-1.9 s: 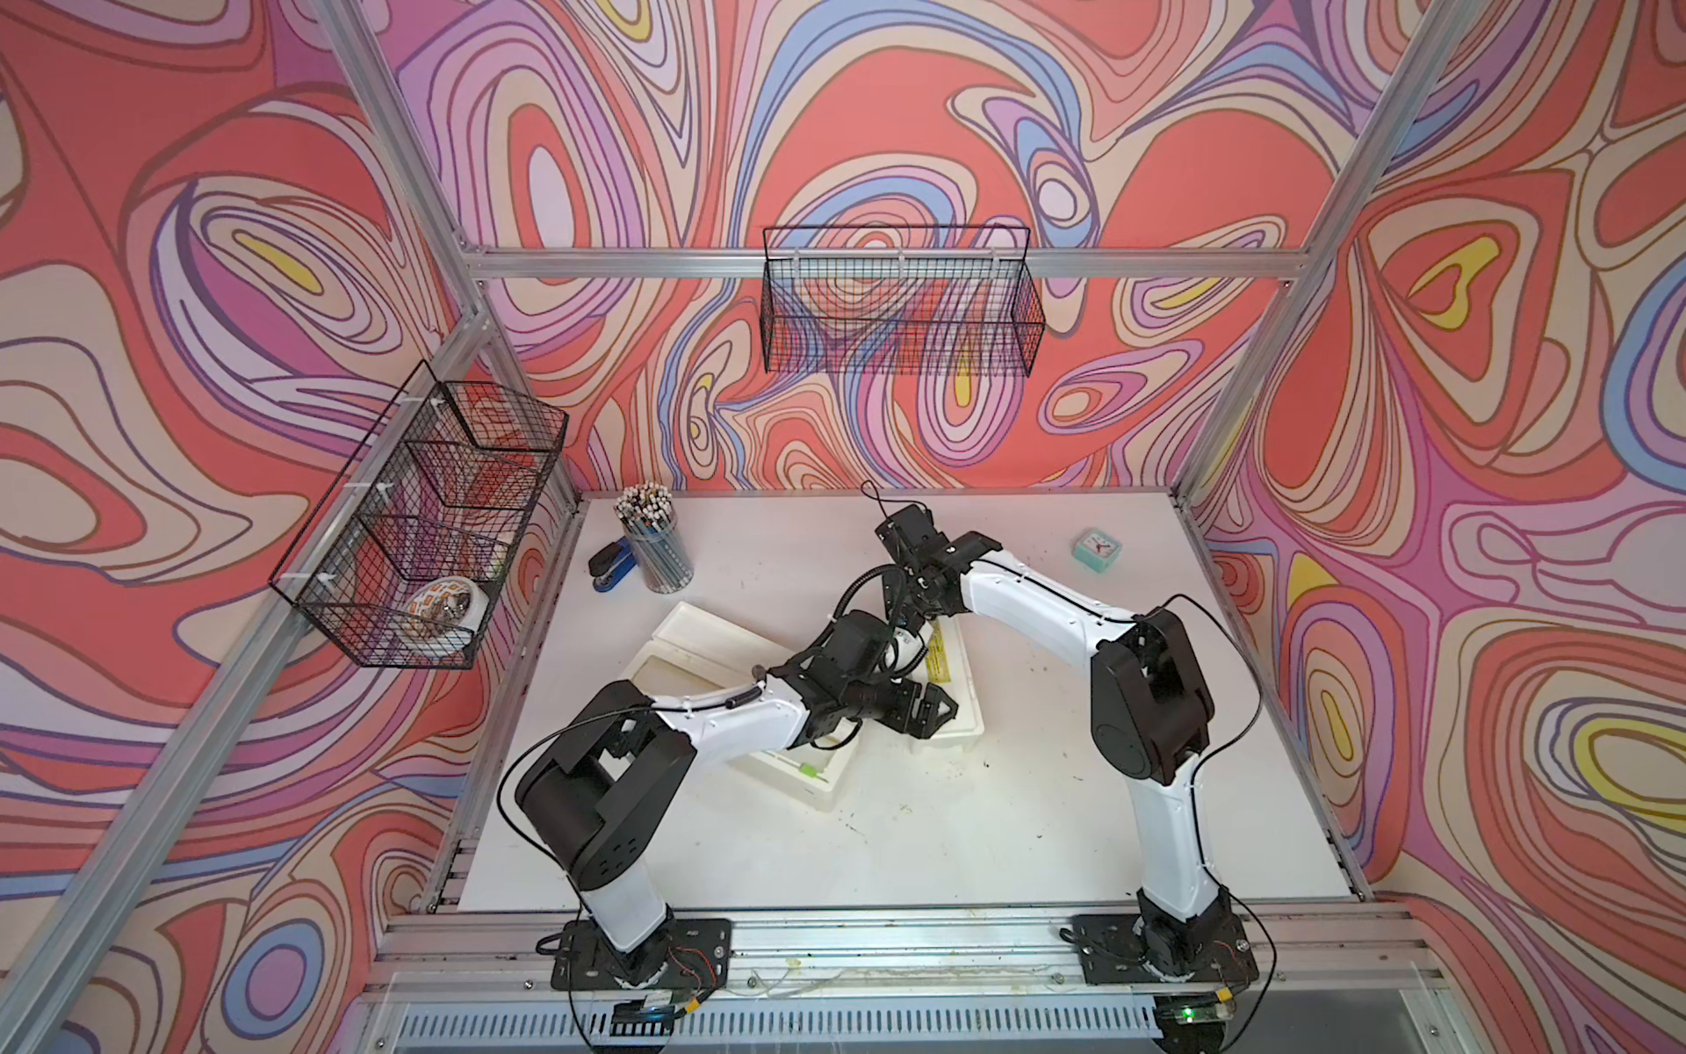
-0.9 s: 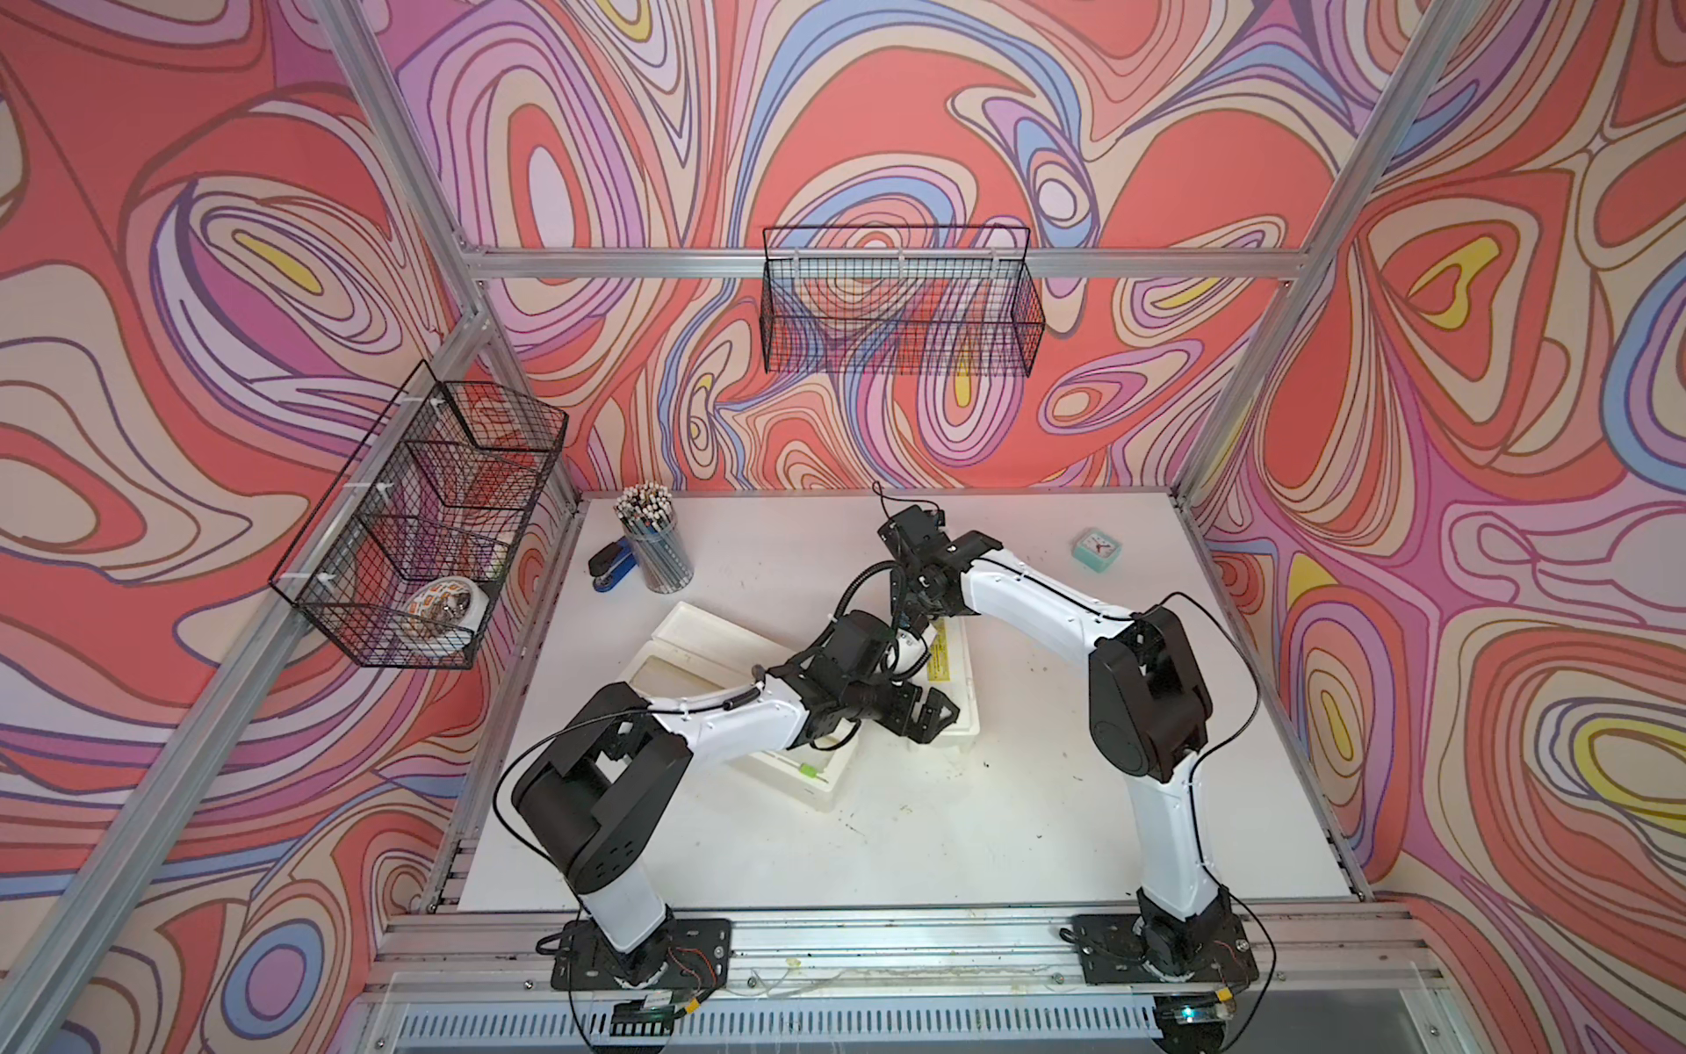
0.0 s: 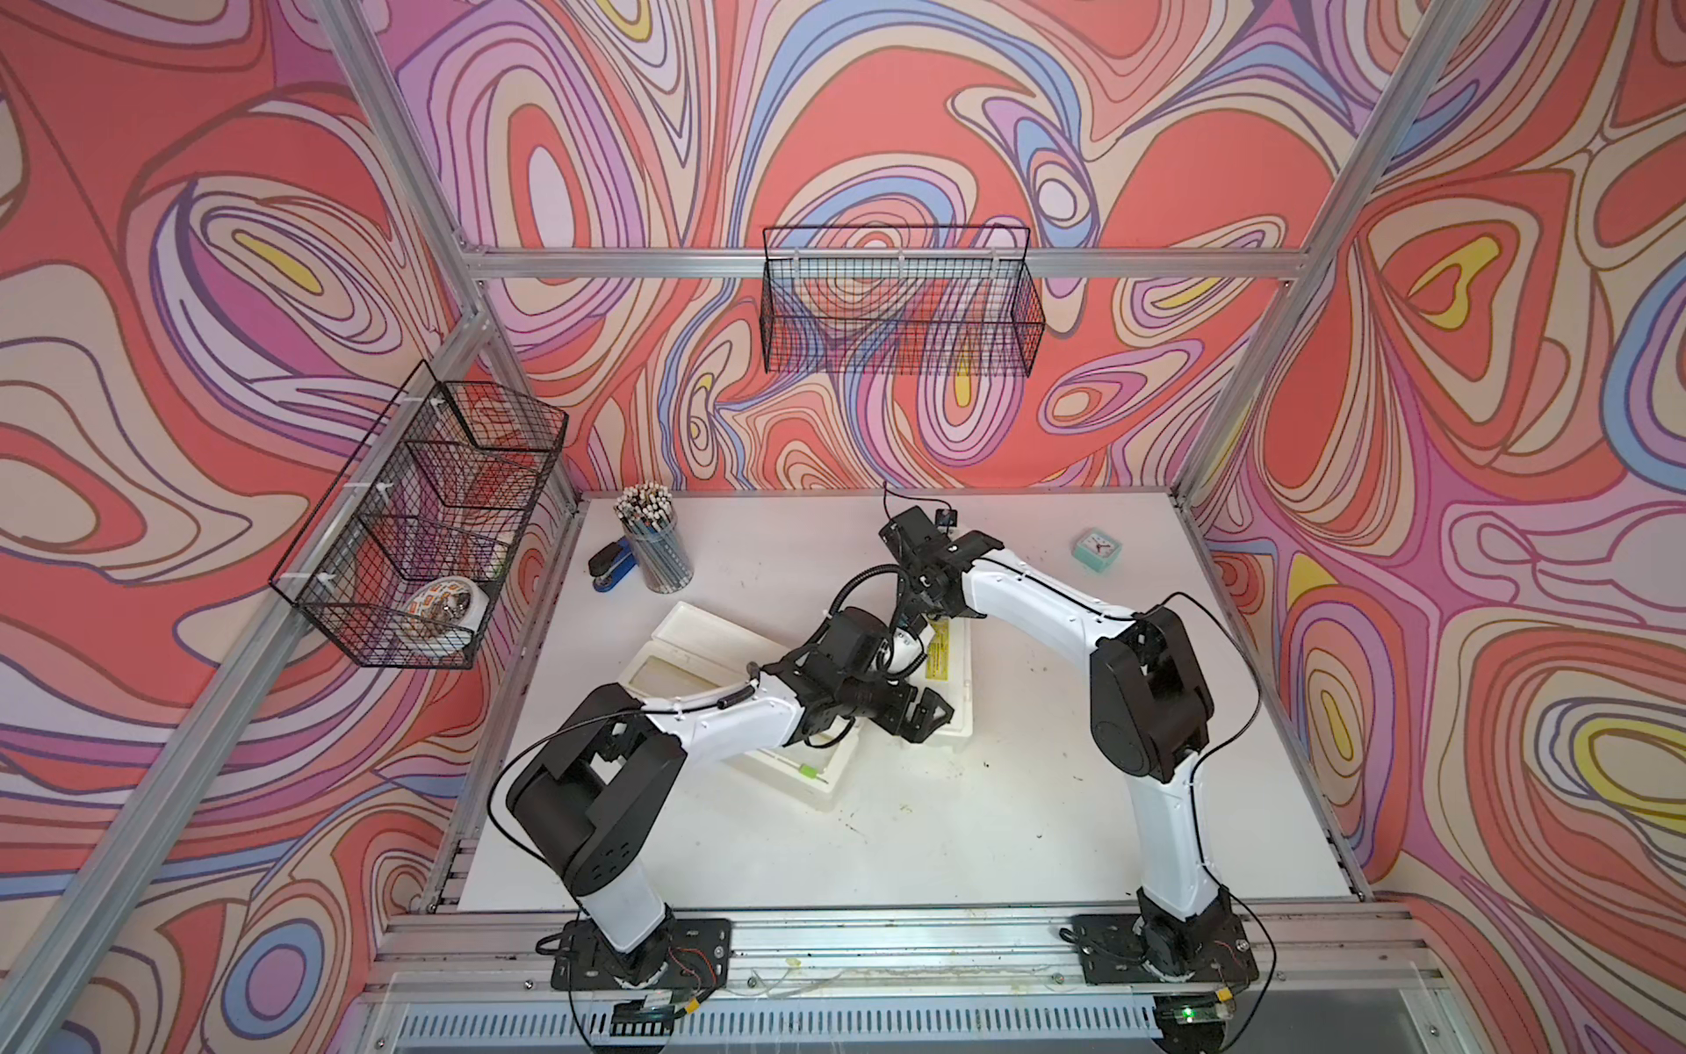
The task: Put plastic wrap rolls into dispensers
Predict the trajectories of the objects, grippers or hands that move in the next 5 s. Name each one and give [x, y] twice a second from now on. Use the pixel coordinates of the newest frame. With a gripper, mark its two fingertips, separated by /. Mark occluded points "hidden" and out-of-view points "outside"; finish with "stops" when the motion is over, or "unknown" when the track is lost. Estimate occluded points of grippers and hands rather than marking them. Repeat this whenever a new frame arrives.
robot's right gripper: [917, 593]/[969, 597] [920, 594]/[975, 598] [908, 592]/[963, 594] [900, 580]/[958, 583] [904, 556]/[961, 561] [903, 531]/[960, 536] [954, 604]/[1004, 615] [950, 660]/[983, 674] [947, 659]/[974, 674] [951, 666]/[985, 681] [950, 680]/[978, 693]

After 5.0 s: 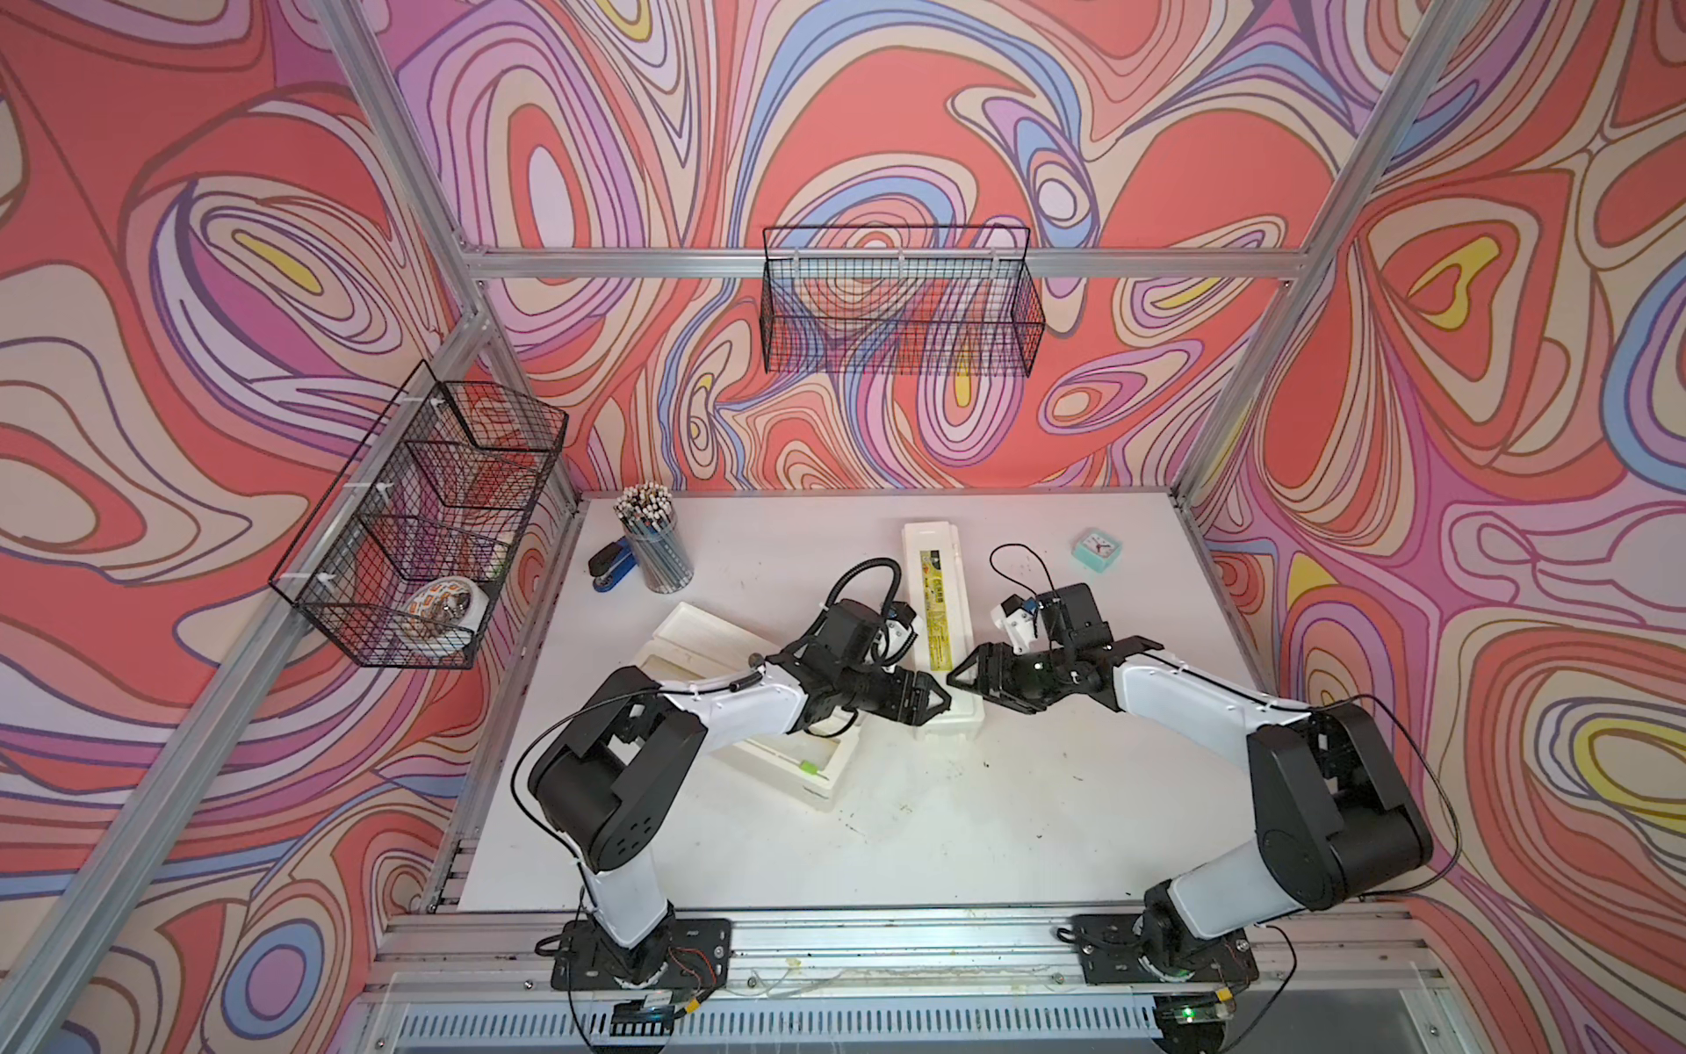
robot's left gripper: [915, 694]/[950, 704] [915, 695]/[950, 704] [918, 691]/[953, 700] [921, 685]/[960, 695] [898, 617]/[940, 622] [898, 574]/[934, 572] [898, 564]/[920, 559] [894, 574]/[921, 563] [901, 572]/[915, 563] [871, 573]/[911, 552] [859, 559]/[906, 540]
robot's right gripper: [950, 680]/[978, 693] [956, 683]/[973, 693] [961, 654]/[994, 670] [942, 579]/[973, 596] [941, 573]/[962, 586] [938, 572]/[957, 585] [934, 568]/[954, 583] [926, 559]/[949, 576] [923, 554]/[943, 566] [915, 557]/[937, 569] [909, 562]/[931, 573]

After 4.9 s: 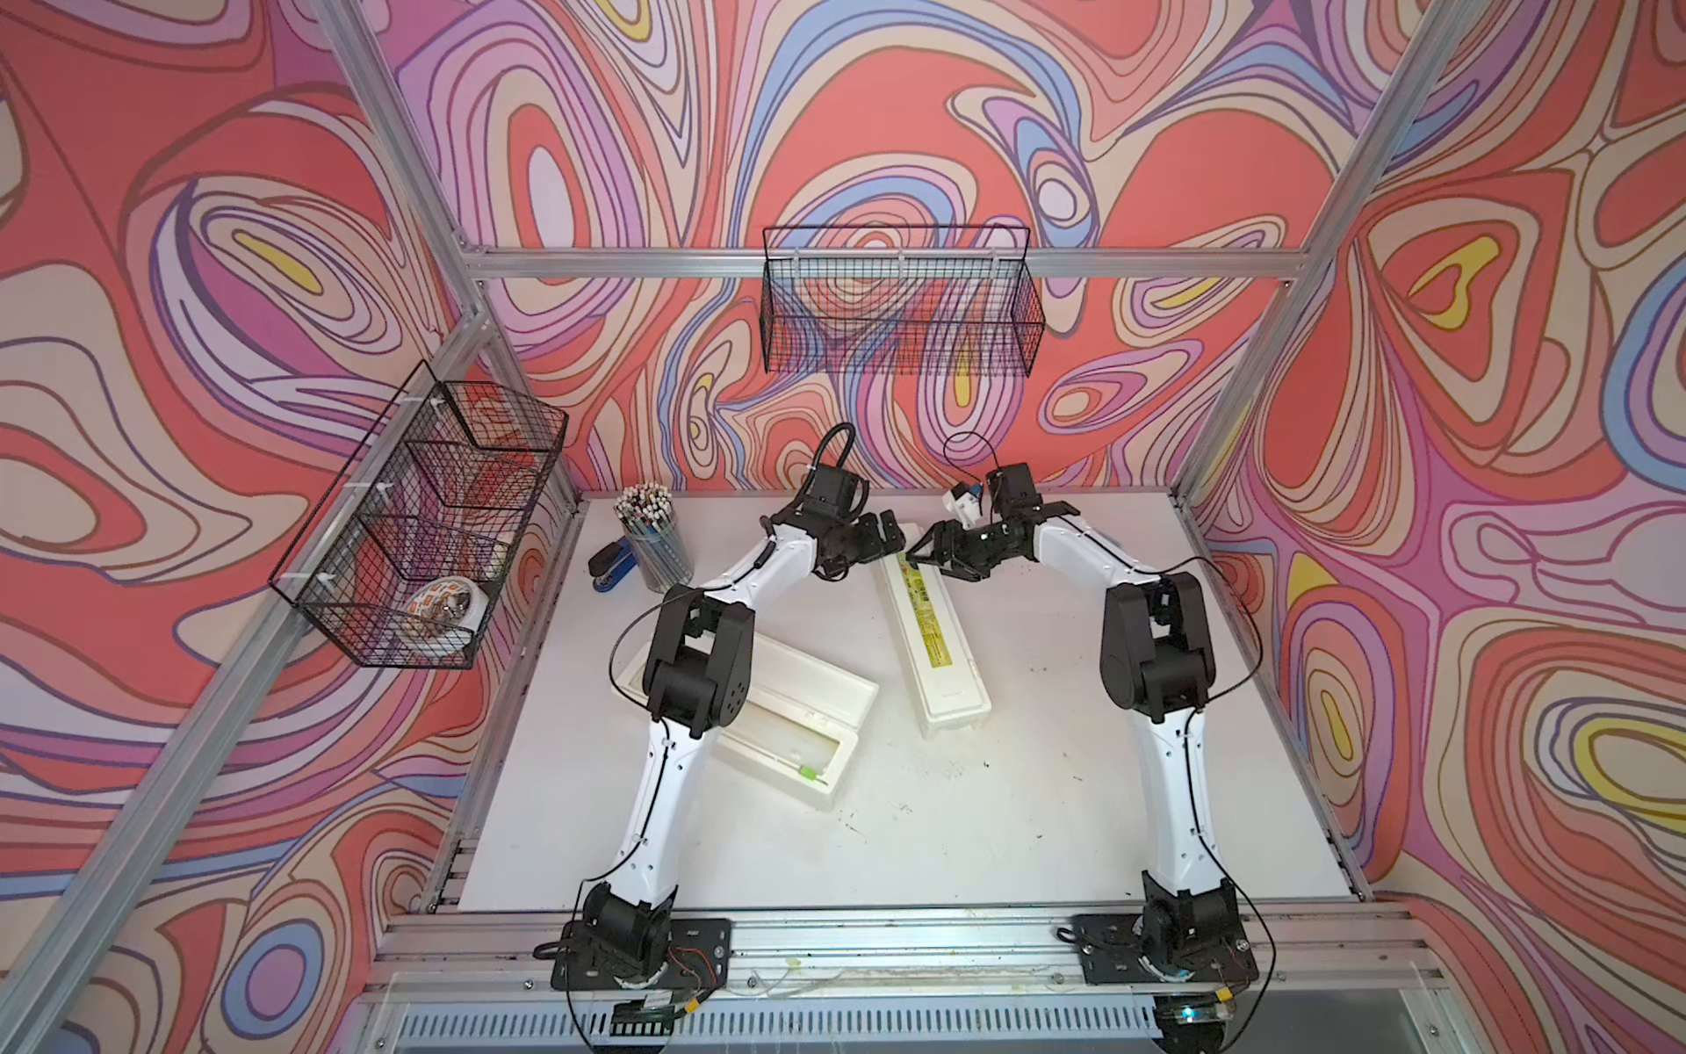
cream dispenser lid with yellow label: [930, 619] [930, 619] [927, 622] [930, 630] [938, 638] [960, 664] stops
long cream dispenser base: [930, 627] [930, 627] [927, 630] [930, 638] [938, 646] [960, 670] stops
robot's left gripper: [857, 559]/[905, 539] [871, 550]/[906, 533] [879, 548]/[893, 537] [884, 550]/[898, 540] [891, 556]/[905, 545] [914, 585]/[929, 574] [914, 599]/[944, 583] [918, 595]/[942, 583] [908, 594]/[943, 582] [876, 552]/[925, 550] [844, 587]/[893, 586]
robot's right gripper: [908, 561]/[931, 572] [909, 564]/[931, 574] [909, 562]/[933, 575] [910, 539]/[932, 555] [919, 547]/[938, 559] [936, 580]/[963, 596] [946, 621]/[976, 637] [948, 621]/[975, 635] [956, 602]/[1004, 615] [939, 621]/[998, 625] [930, 652]/[981, 654]

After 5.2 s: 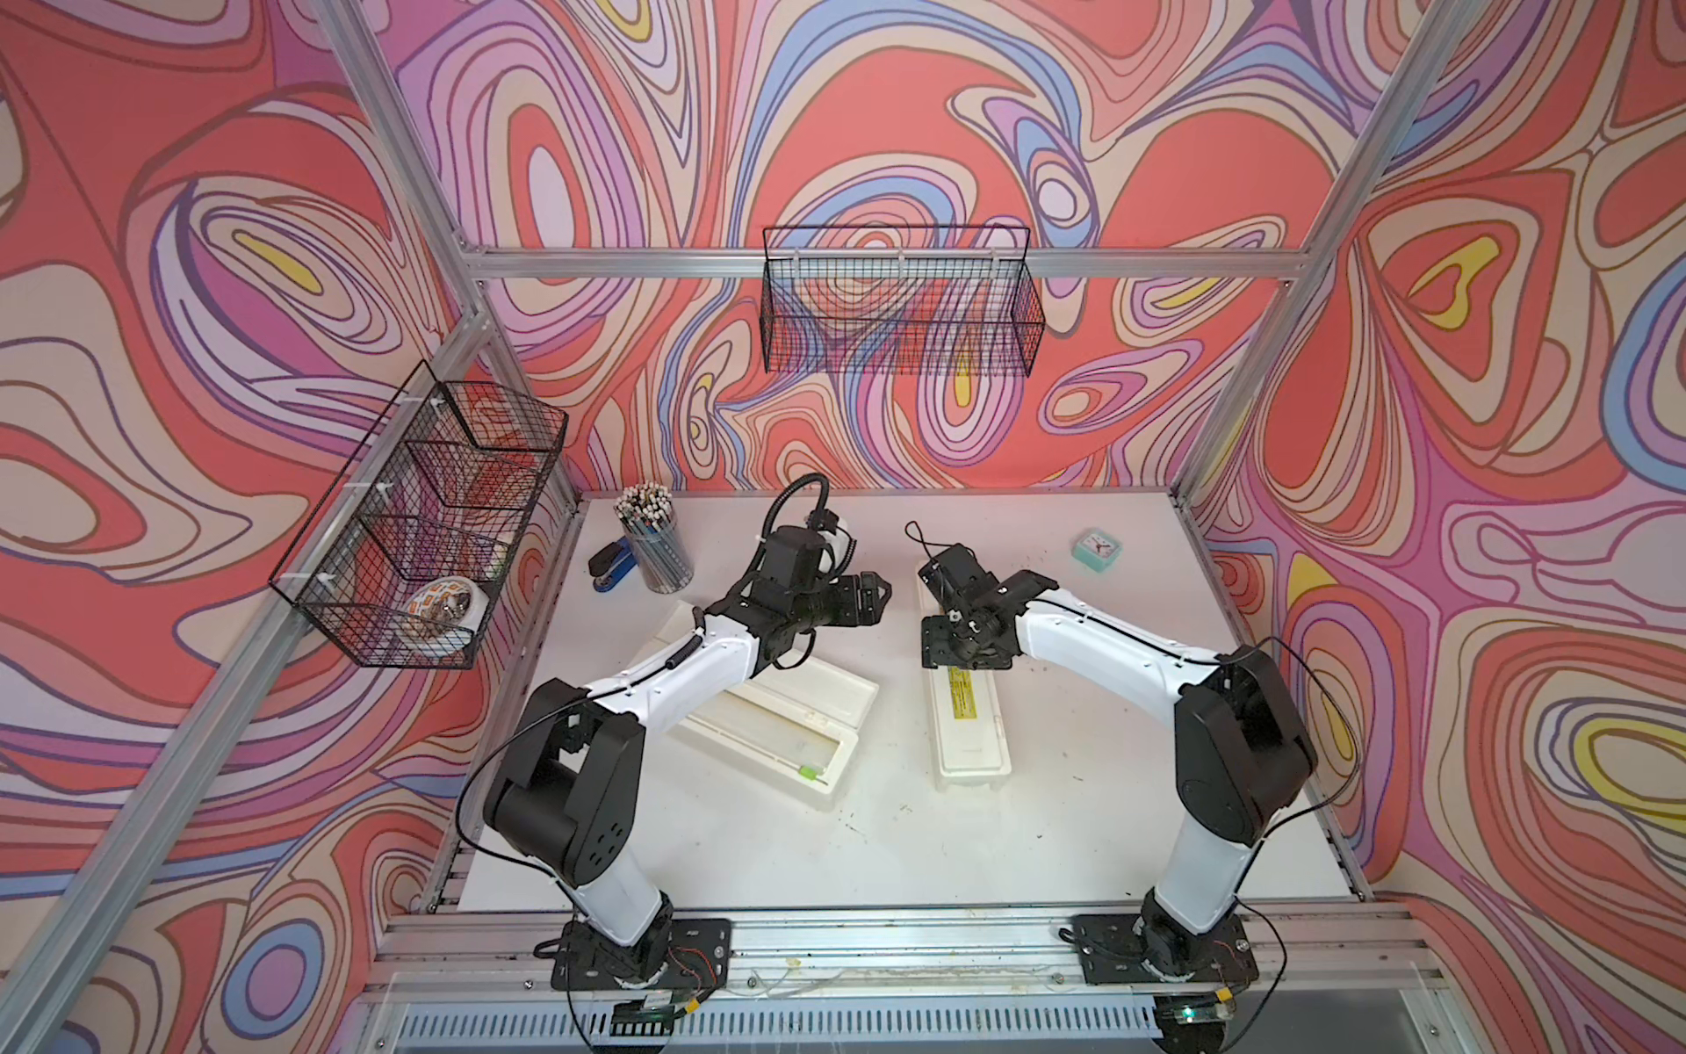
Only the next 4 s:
cream dispenser lid with yellow label: [962, 672] [955, 674] [970, 671] [993, 666] [1035, 667] stops
robot's left gripper: [844, 589]/[889, 589] [899, 605]/[900, 605] [929, 621]/[930, 621] [962, 619]/[964, 619] [1008, 619]/[1009, 619] [789, 582]/[843, 590] [649, 652]/[716, 649] [644, 626]/[708, 621] unknown
robot's right gripper: [931, 652]/[979, 653] [919, 650]/[966, 654] [935, 652]/[979, 659] [945, 645]/[1001, 653] [1008, 621]/[1067, 628] [1046, 621]/[1111, 629] [1060, 629]/[1125, 634] [1056, 612]/[1118, 613] unknown

